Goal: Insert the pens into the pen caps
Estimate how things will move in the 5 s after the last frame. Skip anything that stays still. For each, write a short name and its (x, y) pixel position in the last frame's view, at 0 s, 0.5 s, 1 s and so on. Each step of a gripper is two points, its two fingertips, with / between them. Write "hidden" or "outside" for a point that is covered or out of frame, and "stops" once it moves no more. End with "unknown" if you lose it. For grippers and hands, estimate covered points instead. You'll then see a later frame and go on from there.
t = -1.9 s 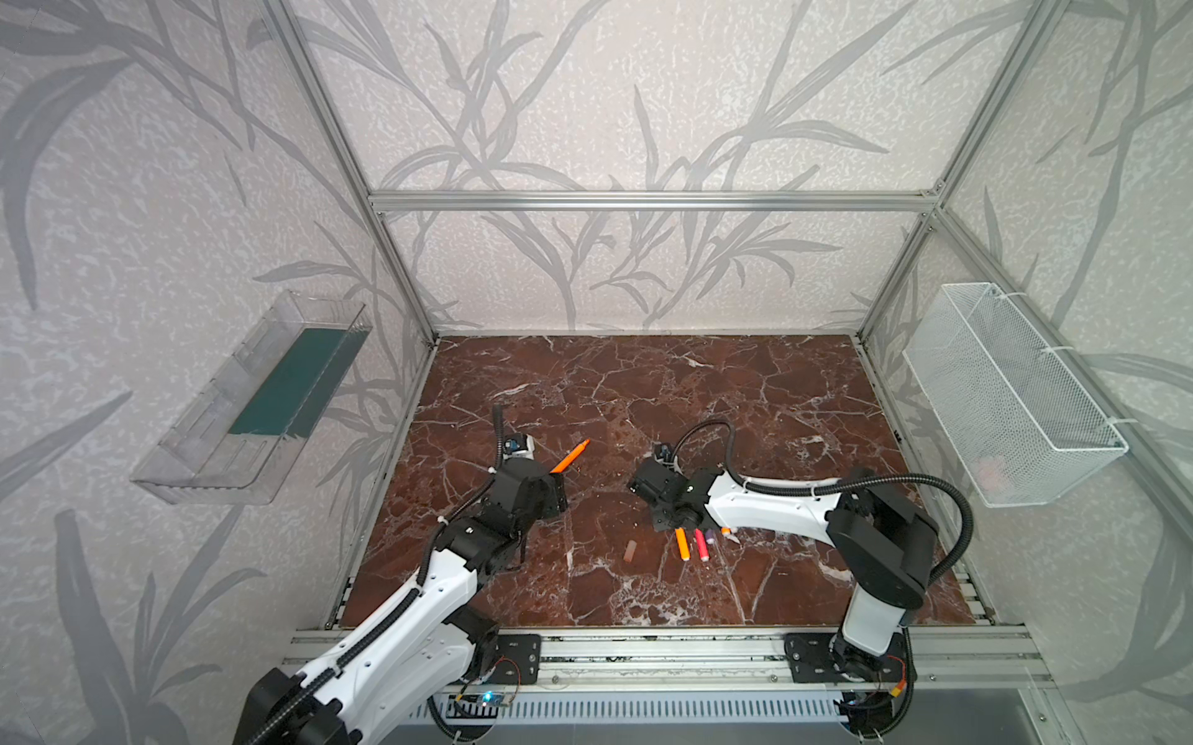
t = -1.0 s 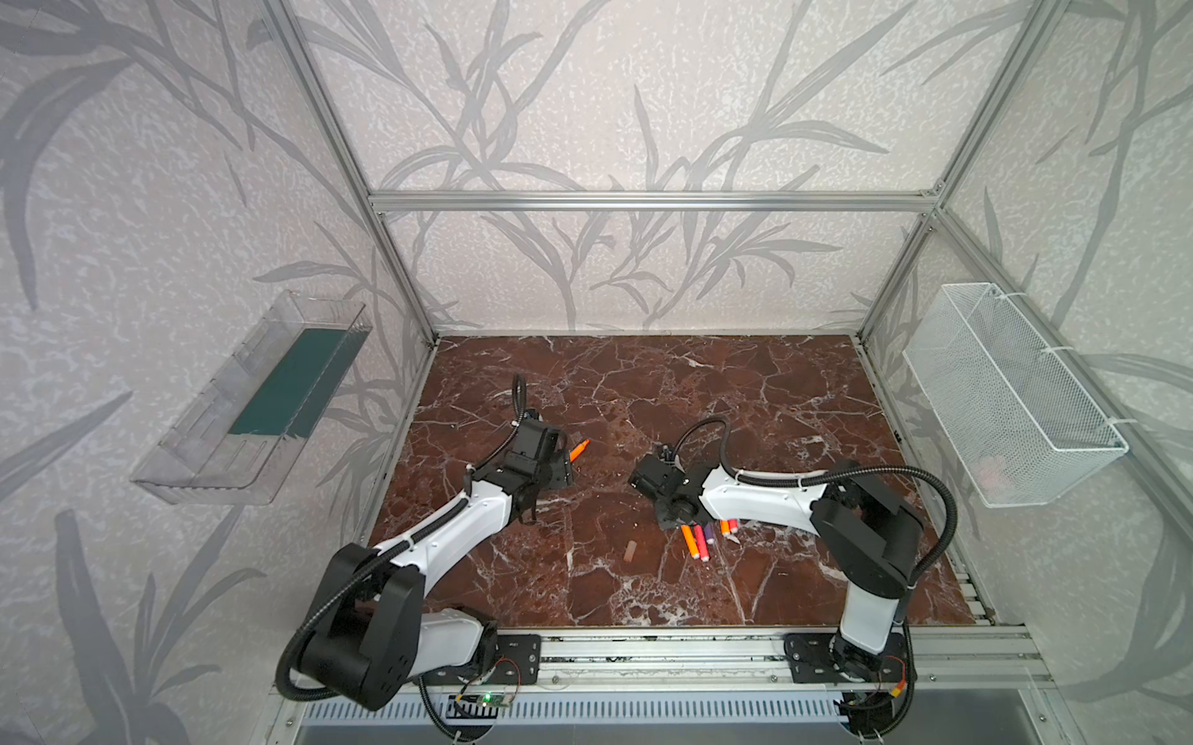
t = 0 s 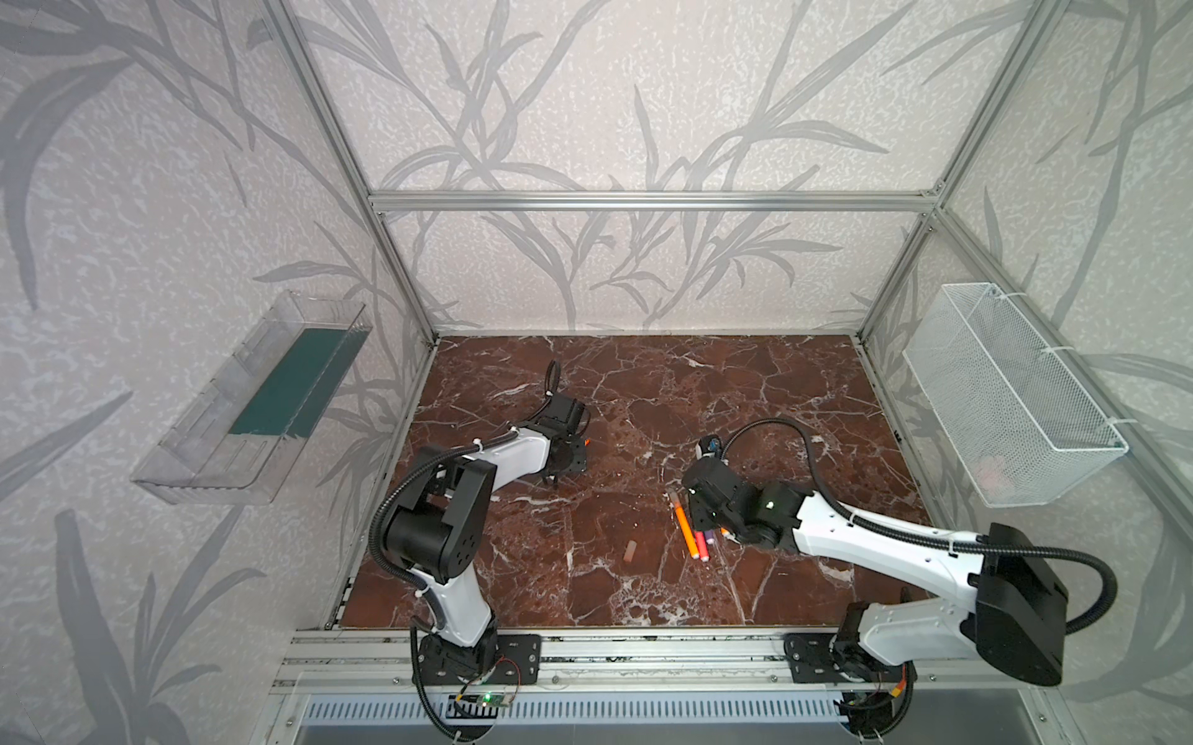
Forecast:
orange highlighter pen: (569, 458) hidden hidden hidden (634, 484) (650, 501) (671, 523) (674, 523) (679, 520) (675, 517) (636, 497)
left gripper: (563, 453)/(580, 464) (573, 459)/(585, 466) (583, 465)/(595, 470) (595, 471)/(608, 476) (616, 488)/(628, 493) (641, 509)/(652, 513) (664, 527)/(676, 530) (667, 527)/(680, 529) (673, 526)/(684, 531) (669, 523)/(681, 528) (629, 503)/(642, 505)
right gripper: (686, 501)/(705, 507) (697, 506)/(715, 514) (709, 499)/(724, 521) (699, 485)/(712, 508) (671, 490)/(684, 487) (664, 492)/(678, 479) (671, 494)/(685, 480) (677, 498)/(690, 482) (681, 508)/(693, 493) (684, 503)/(696, 490) (670, 496)/(685, 489)

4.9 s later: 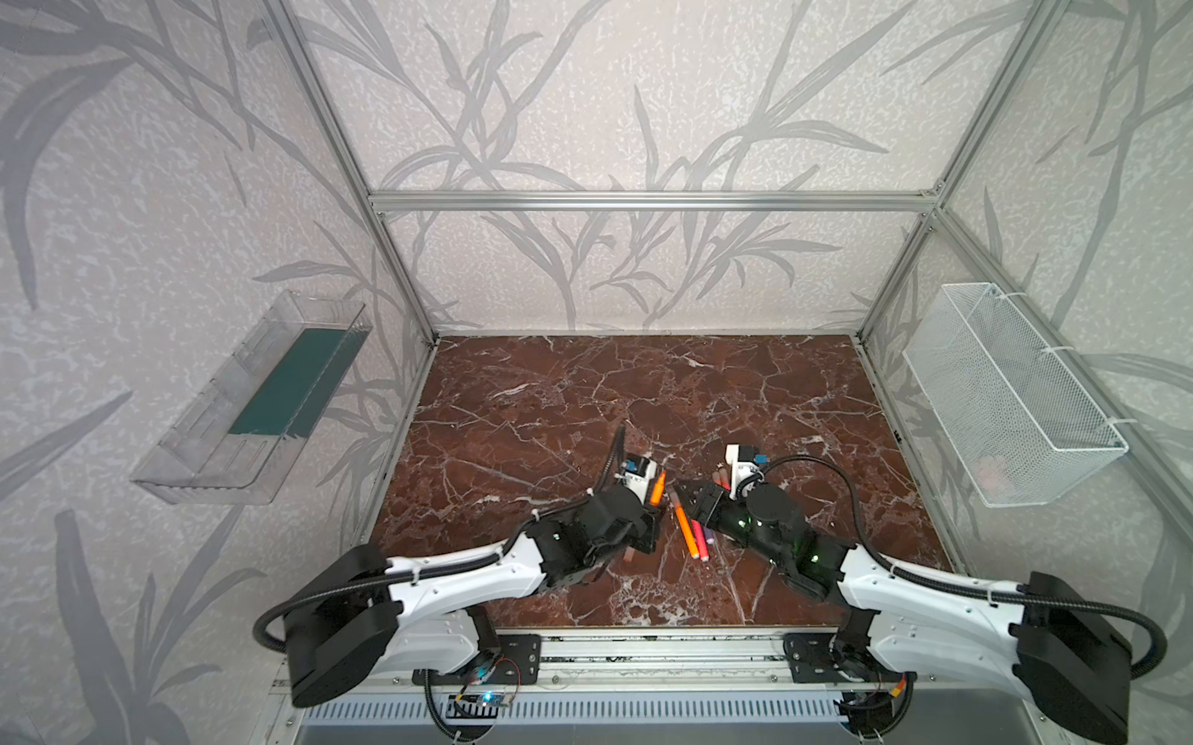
orange highlighter pen: (654, 501) (563, 479) (551, 488) (541, 495) (541, 495) (550, 498) (592, 513) (664, 538) (709, 552) (708, 549) (697, 544)
translucent pen cap: (630, 551) (630, 551) hidden hidden hidden hidden hidden hidden (736, 495) (725, 496) (714, 499)
left gripper: (647, 507)/(660, 510) (557, 486)/(572, 486) (545, 495)/(560, 494) (535, 503)/(550, 501) (535, 503)/(551, 503) (544, 507)/(560, 506) (585, 522)/(600, 523) (654, 546)/(671, 551) (699, 559)/(718, 565) (699, 554)/(718, 560) (690, 549)/(708, 555)
right gripper: (675, 490)/(690, 482) (652, 520)/(665, 514) (633, 537)/(649, 537) (617, 551)/(636, 555) (619, 550)/(637, 553) (627, 546)/(637, 549) (665, 523)/(674, 523) (728, 491)/(736, 484) (730, 495)/(737, 487) (718, 493)/(725, 485) (708, 497)/(716, 490)

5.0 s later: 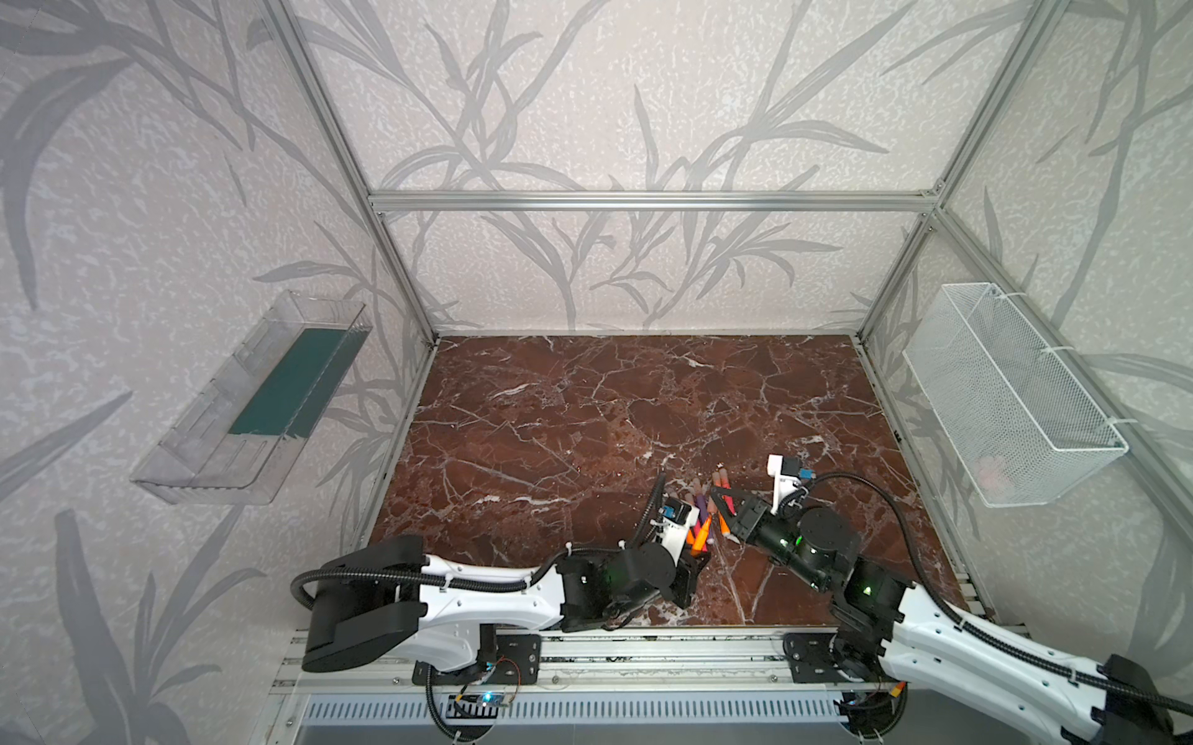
orange highlighter pen: (697, 544) (697, 540) (693, 533) (690, 525) (680, 521) (688, 531) (706, 549) (699, 542) (680, 524) (665, 516) (656, 516)
translucent pen cap: (714, 499) (710, 499) (706, 497) (701, 494) (690, 492) (701, 501) (719, 526) (713, 520) (696, 503) (682, 494) (671, 494)
left gripper: (690, 549)/(708, 555) (690, 548)/(708, 553) (686, 538)/(706, 542) (684, 531)/(705, 536) (675, 527)/(697, 533) (680, 538)/(701, 542) (698, 554)/(719, 559) (691, 545)/(712, 551) (671, 529)/(689, 536) (657, 521)/(674, 528) (649, 520)/(670, 526)
right gripper: (708, 497)/(716, 490) (705, 495)/(712, 490) (703, 495)/(710, 490) (697, 492)/(705, 486) (690, 490)/(695, 482) (708, 495)/(719, 488) (710, 501)/(718, 492) (703, 496)/(710, 487) (689, 485)/(698, 472) (677, 482)/(685, 465) (667, 484)/(675, 464)

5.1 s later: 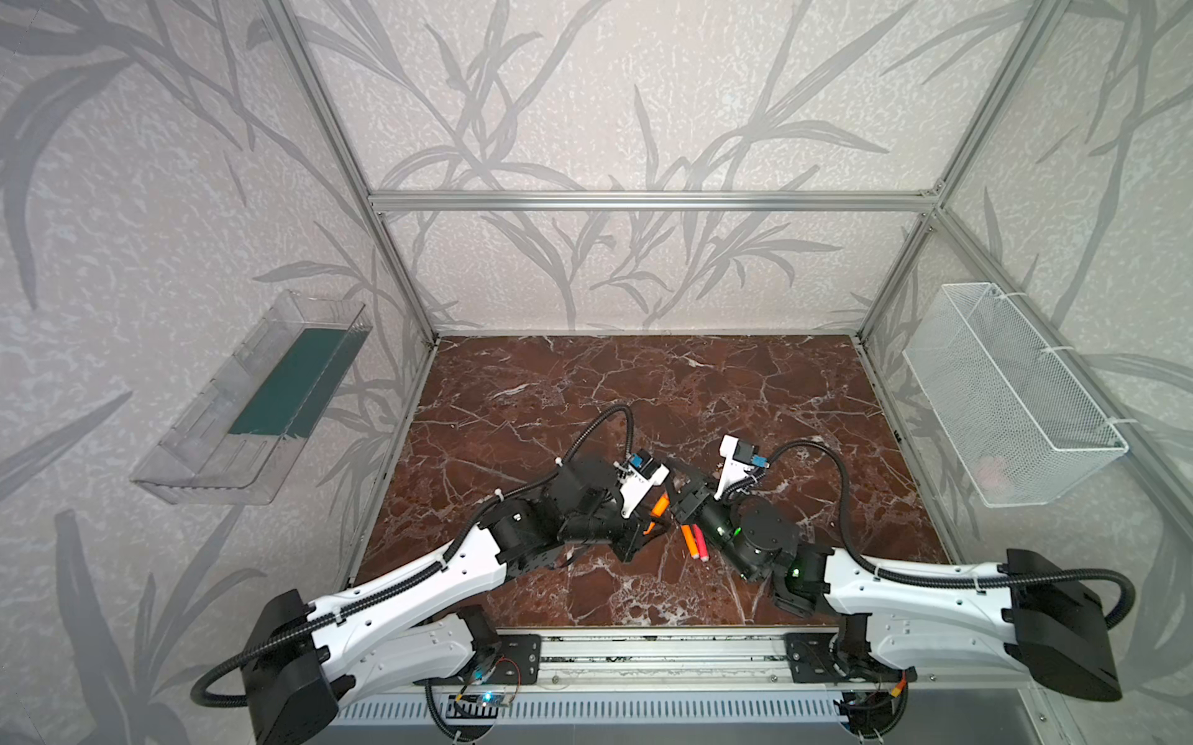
orange highlighter pen: (654, 516) hidden hidden (667, 550) (652, 559) (664, 557) stops
translucent pen cap: (669, 494) hidden hidden hidden hidden hidden hidden hidden (652, 520) stops
left gripper: (647, 520)/(669, 525) (664, 530)/(683, 535) (667, 536)/(685, 541) (614, 523)/(641, 523) (536, 496)/(575, 491) (533, 497)/(572, 493) (531, 492)/(570, 486) (513, 466)/(553, 460) (474, 460)/(522, 449) (462, 477)/(526, 461) (463, 461)/(528, 447)
right gripper: (665, 484)/(673, 464) (680, 505)/(691, 488) (684, 515)/(697, 503) (660, 515)/(674, 510) (636, 532)/(651, 530) (645, 535)/(660, 532) (646, 530)/(662, 526) (662, 507)/(686, 507) (755, 434)/(788, 446) (774, 455)/(830, 454) (767, 445)/(828, 445)

